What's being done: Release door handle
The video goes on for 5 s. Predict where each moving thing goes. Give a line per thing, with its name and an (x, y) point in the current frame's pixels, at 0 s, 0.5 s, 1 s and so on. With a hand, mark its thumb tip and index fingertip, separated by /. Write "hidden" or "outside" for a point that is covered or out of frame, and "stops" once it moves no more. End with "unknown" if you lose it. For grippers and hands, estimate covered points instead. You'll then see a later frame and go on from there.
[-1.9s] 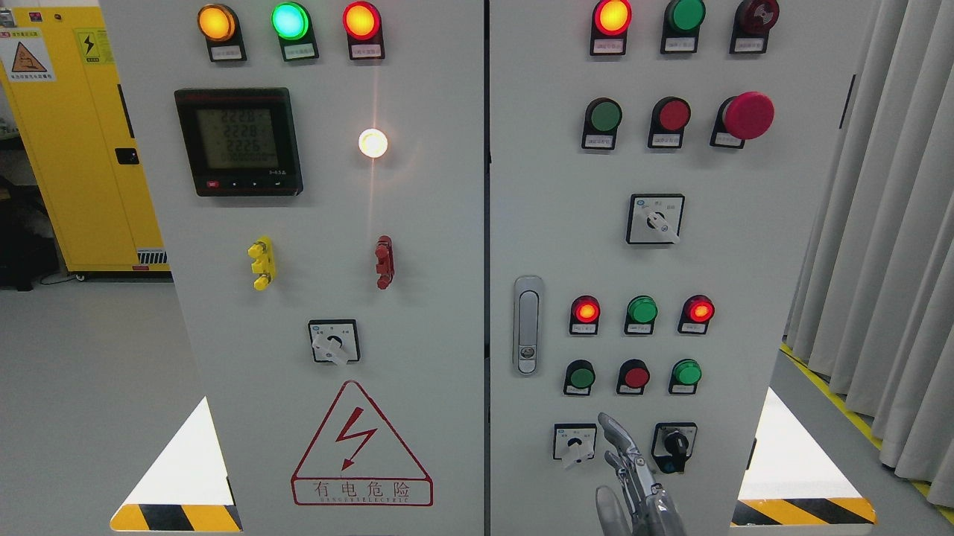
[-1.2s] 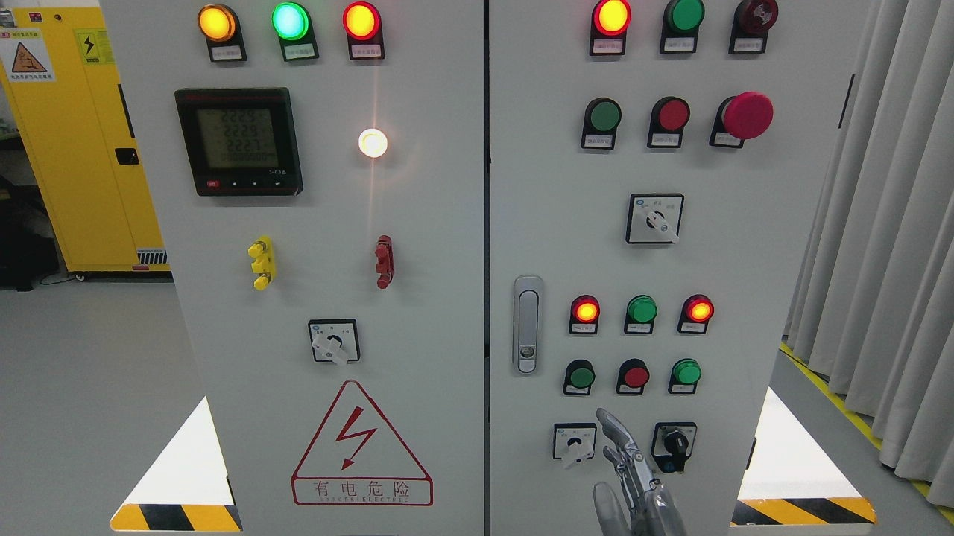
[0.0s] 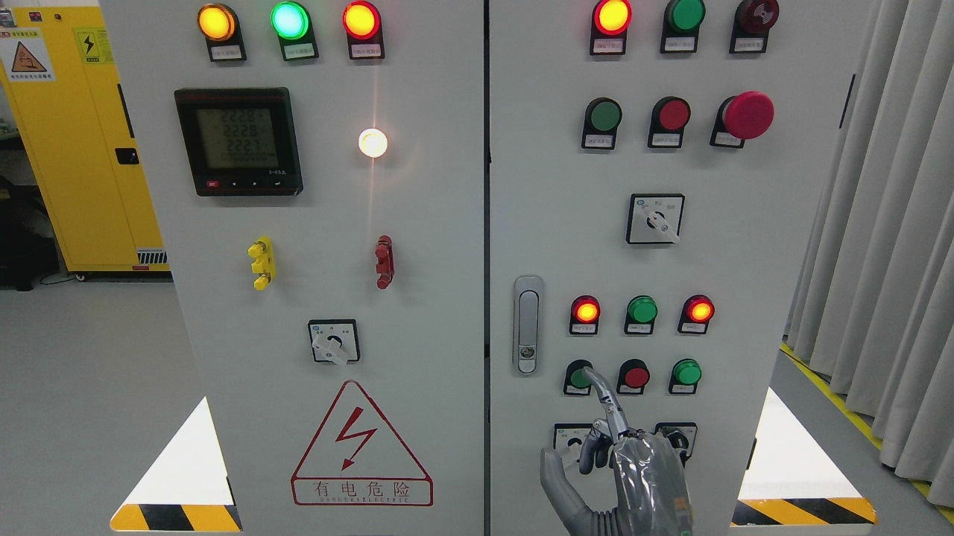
robot hand: (547, 451)/(584, 369) (532, 441)/(568, 359) (508, 444)/(537, 360) (502, 442)/(528, 360) (501, 436)/(525, 354) stops

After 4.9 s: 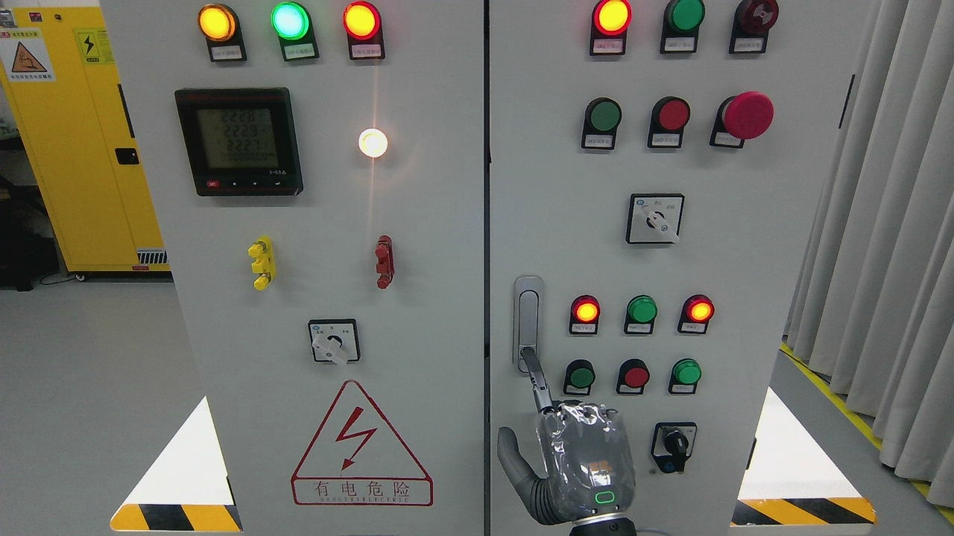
robot hand: (505, 430)/(525, 350) (505, 433)/(526, 352) (505, 436)/(526, 355) (506, 439)/(527, 360) (506, 440)/(528, 362) (505, 437)/(527, 360) (509, 431)/(527, 369) (517, 422)/(534, 400) (517, 418)/(548, 430) (510, 404)/(557, 429) (507, 387)/(559, 411)

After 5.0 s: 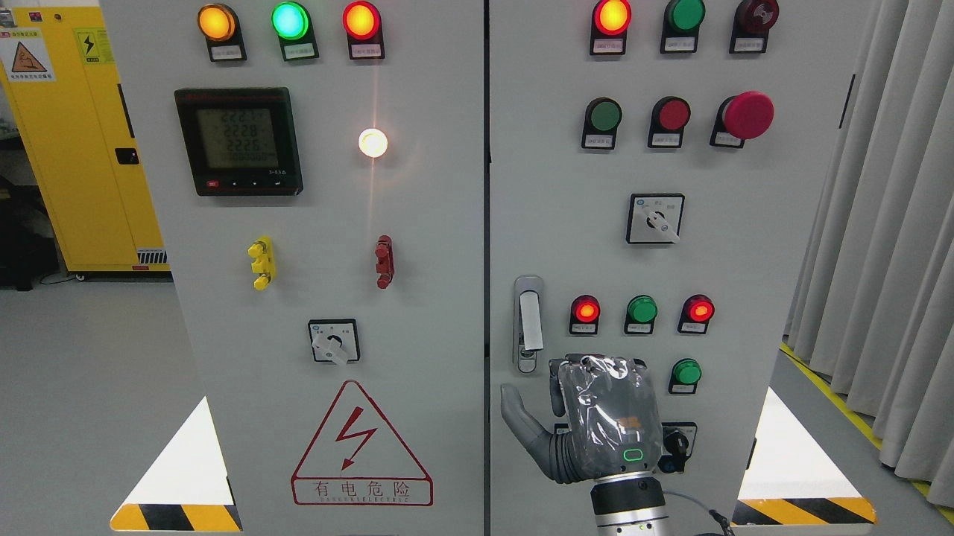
robot hand: (507, 387)/(559, 411) (509, 376)/(561, 399) (511, 365)/(562, 389) (511, 356)/(560, 380) (513, 350)/(560, 375) (515, 349)/(563, 374) (517, 347)/(564, 374) (521, 343)/(563, 372) stops

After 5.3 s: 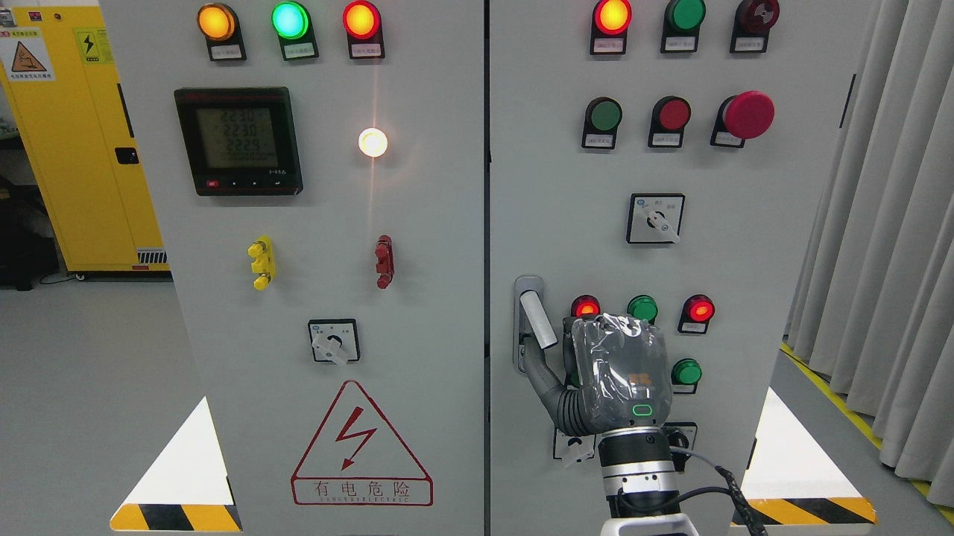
robot hand: (528, 338)/(571, 371) (532, 338)/(572, 369) (535, 336)/(575, 367) (538, 334)/(578, 365) (541, 333)/(581, 363) (545, 332)/(584, 362) (549, 329)/(588, 359) (554, 325)/(592, 355) (556, 324)/(594, 354) stops

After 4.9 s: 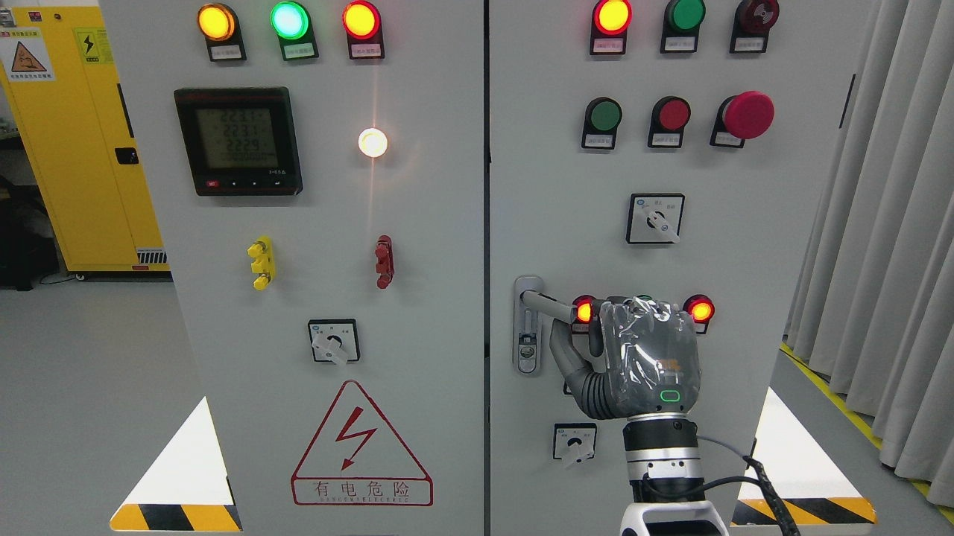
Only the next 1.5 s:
robot hand: (559, 323)/(596, 353) (571, 348)/(600, 353) (583, 372)/(604, 354) (593, 392)/(607, 354)

